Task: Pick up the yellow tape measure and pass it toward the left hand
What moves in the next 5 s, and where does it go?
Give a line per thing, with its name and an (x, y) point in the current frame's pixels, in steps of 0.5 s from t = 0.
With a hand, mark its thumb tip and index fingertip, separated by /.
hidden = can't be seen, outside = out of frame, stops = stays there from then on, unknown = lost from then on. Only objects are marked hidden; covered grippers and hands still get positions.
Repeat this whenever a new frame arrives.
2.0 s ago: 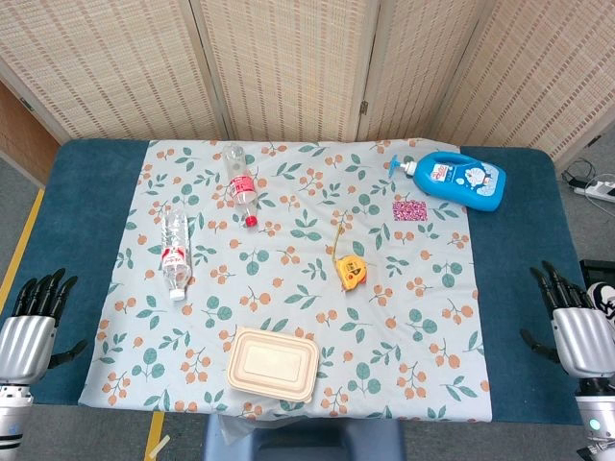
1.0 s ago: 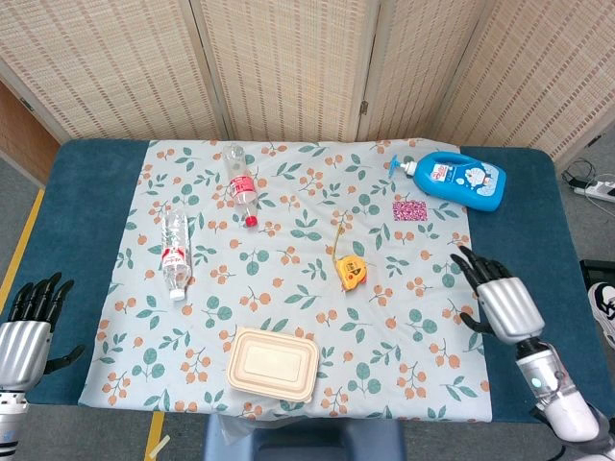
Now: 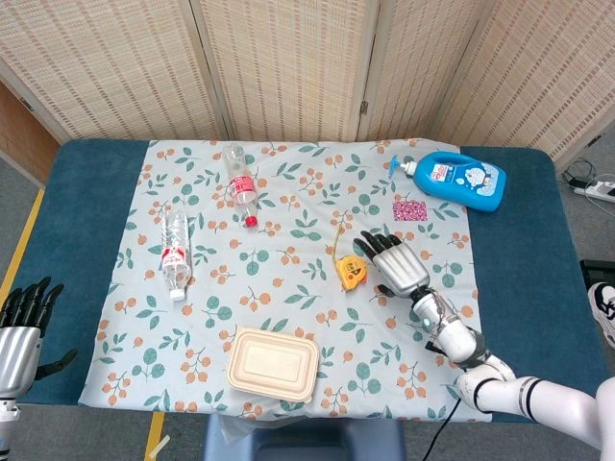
yellow tape measure: (351, 272) (351, 272) hidden (351, 272) (357, 277) (368, 285) stops
left robot hand: (76, 351)/(62, 285) (74, 351)/(61, 285) (73, 351)/(59, 286) (74, 353)/(61, 288) (74, 353)/(61, 288) (76, 353)/(62, 287) (80, 352)/(67, 286) (82, 352)/(71, 286) (82, 352)/(70, 286) (80, 353)/(68, 287) (87, 345)/(76, 281)
right robot hand: (379, 287)/(355, 240) (353, 287)/(327, 245) (333, 284)/(308, 241) (340, 278)/(317, 237) (350, 285)/(329, 245) (371, 298)/(353, 253) (380, 309)/(373, 261) (376, 308)/(374, 264) (372, 306)/(372, 268) (369, 303)/(372, 270) (367, 302)/(370, 269)

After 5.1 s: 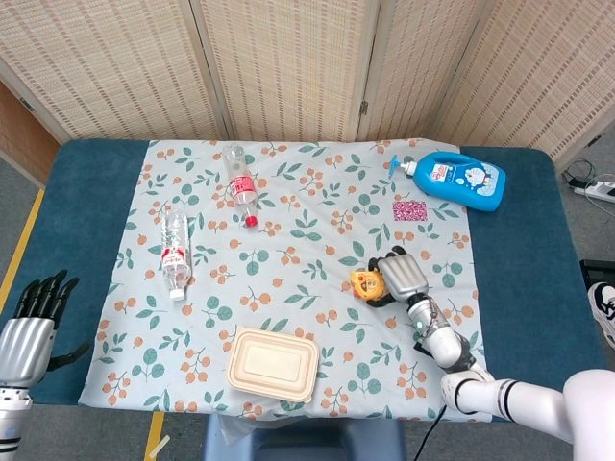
yellow tape measure: (367, 284) (342, 282) (315, 277) (297, 274) (291, 278) (291, 280) (293, 280) (296, 279) (298, 278) (299, 278) (308, 275)
left robot hand: (88, 343)/(78, 279) (141, 316)/(142, 251) (197, 304)/(208, 247) (236, 304)/(256, 251) (251, 306)/(276, 255) (257, 308)/(282, 262) (258, 308)/(282, 267) (258, 304)/(276, 270) (257, 297)/(267, 273) (260, 285)/(262, 276) (254, 280)/(254, 275)
right robot hand: (367, 302)/(370, 269) (344, 300)/(342, 266) (316, 297)/(315, 260) (298, 295)/(298, 257) (293, 298)/(291, 261) (293, 300)/(291, 262) (294, 300)/(293, 263) (297, 299)/(295, 263) (299, 298)/(297, 262) (301, 297)/(299, 261) (310, 294)/(308, 260)

